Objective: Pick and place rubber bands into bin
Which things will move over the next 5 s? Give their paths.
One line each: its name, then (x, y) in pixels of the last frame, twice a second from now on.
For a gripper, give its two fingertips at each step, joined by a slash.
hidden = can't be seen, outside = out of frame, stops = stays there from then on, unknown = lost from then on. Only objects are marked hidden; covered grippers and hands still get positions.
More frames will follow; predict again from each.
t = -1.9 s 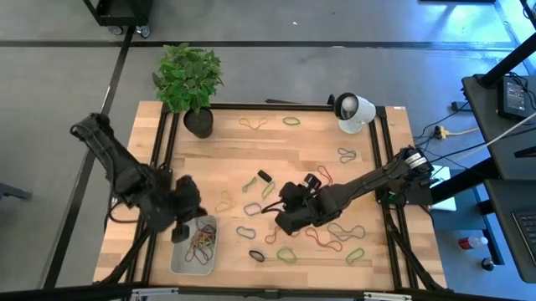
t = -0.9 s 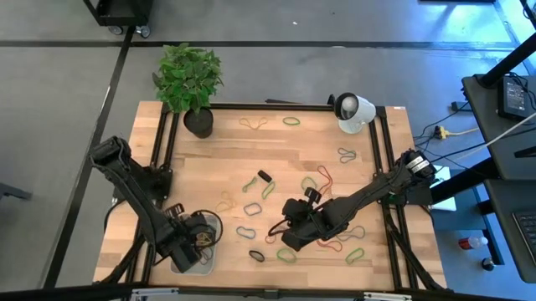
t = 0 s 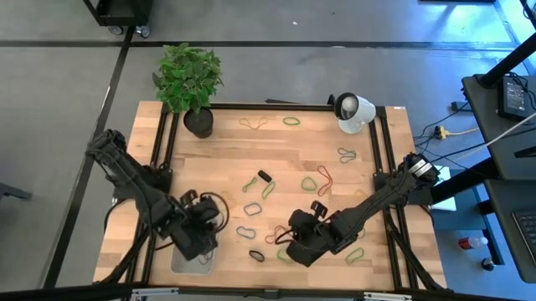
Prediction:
yellow rubber band: (224, 201) hidden hidden hidden hidden hidden hidden hidden hidden (201, 239) (202, 238)
robot's left gripper: (215, 218)/(217, 224) (233, 218)/(233, 219) (234, 197)/(234, 198) (232, 191)/(231, 198) (231, 195)/(230, 201) (232, 189)/(232, 189) (215, 211)/(215, 211) (197, 239)/(197, 239) (194, 233)/(198, 237) (210, 201)/(215, 206) (242, 193)/(242, 193)
robot's right gripper: (293, 232)/(296, 226) (309, 251)/(309, 251) (320, 248)/(320, 248) (323, 219)/(323, 219) (326, 203)/(326, 203) (331, 198)/(331, 197) (329, 209)/(329, 209) (328, 210)/(328, 209) (325, 207)/(325, 206) (320, 202)/(320, 202) (327, 196)/(327, 195)

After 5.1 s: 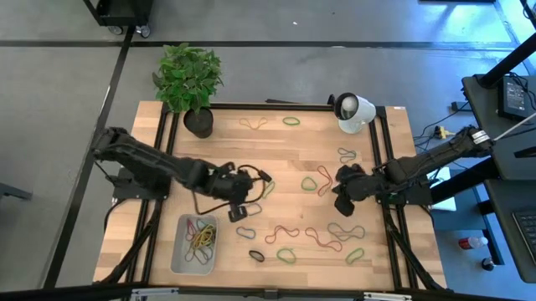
gray rubber band: (347, 155) hidden hidden hidden hidden (296, 191) (285, 190) (274, 188) hidden hidden hidden
robot's left gripper: (248, 194)/(248, 194) (267, 195)/(267, 195) (271, 194)/(271, 194) (277, 189)/(278, 191) (290, 177)/(293, 189) (295, 180)/(297, 192) (291, 188)/(291, 193) (282, 190)/(282, 190) (217, 233)/(217, 233) (195, 250)/(195, 250) (189, 249)/(195, 256)
robot's right gripper: (332, 191)/(332, 191) (347, 163)/(350, 161) (350, 156)/(359, 154) (344, 166)/(345, 166) (310, 182)/(310, 182) (290, 187)/(290, 187) (289, 186)/(289, 186) (294, 191)/(295, 184) (305, 195)/(308, 183) (300, 194)/(304, 183) (299, 195)/(302, 184)

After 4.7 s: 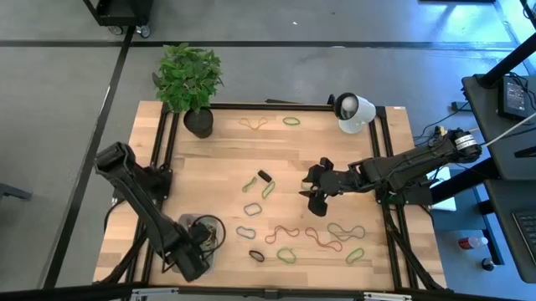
twisted green rubber band: (249, 185) hidden hidden hidden hidden hidden hidden hidden hidden (193, 250) (193, 250)
robot's left gripper: (190, 253)/(192, 255) (205, 231)/(212, 238) (243, 186)/(248, 193) (251, 179)/(258, 186) (247, 186)/(250, 188) (235, 203)/(235, 203) (202, 243)/(202, 243) (193, 250)/(194, 251) (190, 238)/(199, 241) (241, 181)/(245, 186) (273, 164)/(272, 171)
robot's right gripper: (299, 194)/(302, 183) (300, 196)/(303, 185) (320, 205)/(322, 197) (329, 213)/(330, 208) (334, 213)/(334, 210) (334, 214)/(334, 210) (332, 213)/(332, 209) (328, 215)/(327, 211) (327, 214)/(327, 211) (318, 206)/(319, 203) (316, 202)/(317, 200)

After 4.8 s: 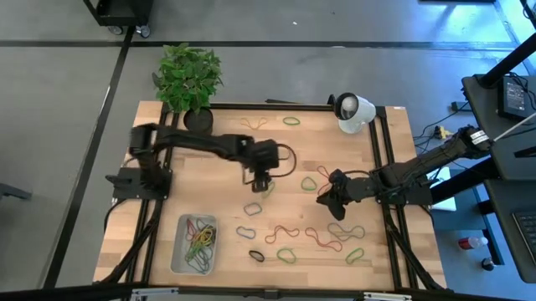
thick black band: (265, 176) hidden hidden hidden hidden hidden hidden (200, 261) stops
robot's left gripper: (270, 171)/(270, 177) (271, 168)/(269, 174) (266, 172)/(264, 178) (260, 182)/(260, 182) (230, 203)/(230, 204) (201, 240)/(202, 240) (194, 239)/(202, 242) (223, 219)/(230, 223) (260, 178)/(265, 183) (273, 173)/(276, 179) (268, 187)/(269, 189)

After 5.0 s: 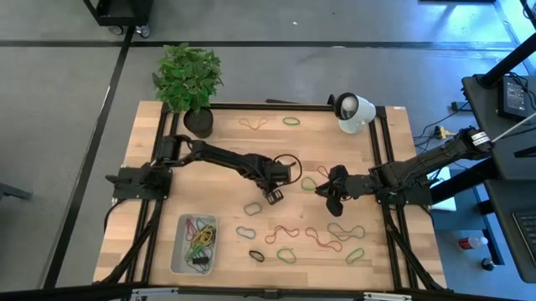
oval green rubber band: (268, 190) (268, 191) (268, 191) hidden hidden (259, 196) stops
red rubber band: (325, 181) (325, 181) (325, 181) (325, 181) (325, 181) (325, 181) (325, 181) hidden (324, 181) (290, 192) (247, 206)
robot's left gripper: (268, 187)/(269, 189) (249, 195)/(249, 195) (260, 194)/(260, 194) (268, 187)/(271, 190) (261, 199)/(261, 199) (225, 213)/(225, 213) (201, 221)/(201, 221) (205, 203)/(205, 203) (219, 195)/(219, 195) (212, 180)/(212, 180) (205, 178)/(205, 178)
robot's right gripper: (315, 193)/(316, 190) (316, 196)/(317, 193) (316, 199)/(317, 195) (319, 207)/(320, 204) (319, 208)/(320, 205) (317, 203)/(318, 199) (314, 200)/(314, 199) (331, 184)/(333, 183) (328, 179)/(336, 177) (327, 186)/(327, 186) (276, 202)/(276, 202)

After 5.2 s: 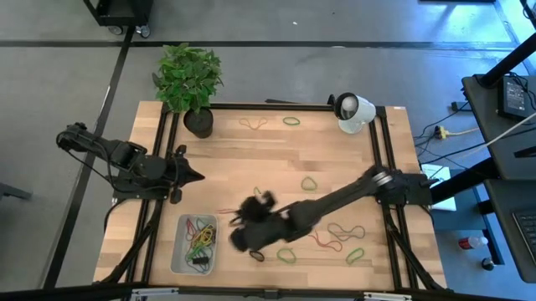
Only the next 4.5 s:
red rubber band: (230, 212) (201, 231) (197, 236) stops
blue rubber band: hidden hidden (245, 232) hidden hidden hidden (244, 232) (233, 230) (214, 226) (201, 225)
robot's right gripper: (237, 213)/(237, 213) (202, 227)/(202, 227) (199, 229)/(201, 224) (216, 226)/(217, 223) (242, 243)/(242, 242) (253, 238)/(255, 233) (252, 233)/(252, 232) (246, 232)/(247, 232) (222, 226)/(222, 226) (201, 227)/(202, 226)

